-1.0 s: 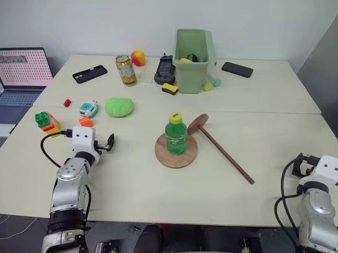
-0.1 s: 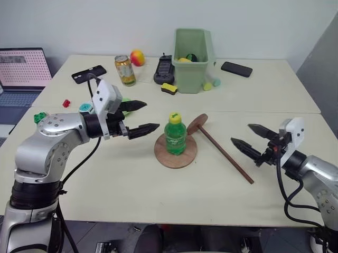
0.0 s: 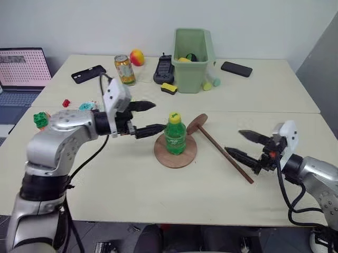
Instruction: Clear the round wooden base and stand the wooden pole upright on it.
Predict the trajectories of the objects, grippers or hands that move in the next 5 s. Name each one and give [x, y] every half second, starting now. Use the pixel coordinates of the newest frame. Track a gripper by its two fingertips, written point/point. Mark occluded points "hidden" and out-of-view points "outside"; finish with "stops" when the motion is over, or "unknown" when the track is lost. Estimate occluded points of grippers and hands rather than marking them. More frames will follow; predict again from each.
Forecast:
green soda bottle with yellow cap: [176, 135] [176, 135] [176, 136] [171, 129] [149, 97] [148, 93] stops
left gripper: [156, 105]/[167, 126] [173, 106]/[182, 127] [178, 112]/[184, 126] [172, 106]/[177, 117] [146, 74]/[154, 83] [142, 74]/[152, 79] [132, 61]/[152, 74] [140, 111]/[153, 132] [155, 138]/[163, 164] [155, 141]/[163, 167] [162, 144]/[170, 170]
right gripper: [224, 148]/[238, 131] [207, 146]/[222, 125] [201, 141]/[218, 121] [197, 138]/[213, 119] [192, 135]/[209, 115] [191, 134]/[208, 115] [196, 129]/[213, 112] [203, 123]/[215, 111] [198, 132]/[205, 126] [195, 135]/[201, 128] [204, 132]/[208, 127]

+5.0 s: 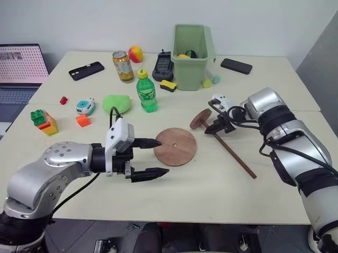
wooden pole with disc top: [220, 140] [194, 75] [186, 84] [182, 97] [181, 97] [182, 95] [182, 95] [183, 94] [183, 92] [179, 92] [176, 97]
left gripper: [162, 144]/[170, 170] [157, 143]/[172, 166] [146, 153]/[164, 173] [143, 158]/[163, 178] [143, 156]/[163, 175] [145, 160]/[165, 180] [145, 153]/[165, 172] [147, 154]/[167, 173] [146, 158]/[167, 177] [144, 157]/[165, 176] [139, 155]/[160, 172]
right gripper: [204, 132]/[208, 127] [183, 65]/[186, 63] [176, 76]/[180, 73] [175, 89]/[180, 86] [173, 89]/[179, 86] [174, 87]/[180, 85] [175, 86]/[181, 83] [177, 84]/[183, 82] [176, 83]/[181, 81] [171, 86]/[176, 83] [168, 94]/[173, 91]

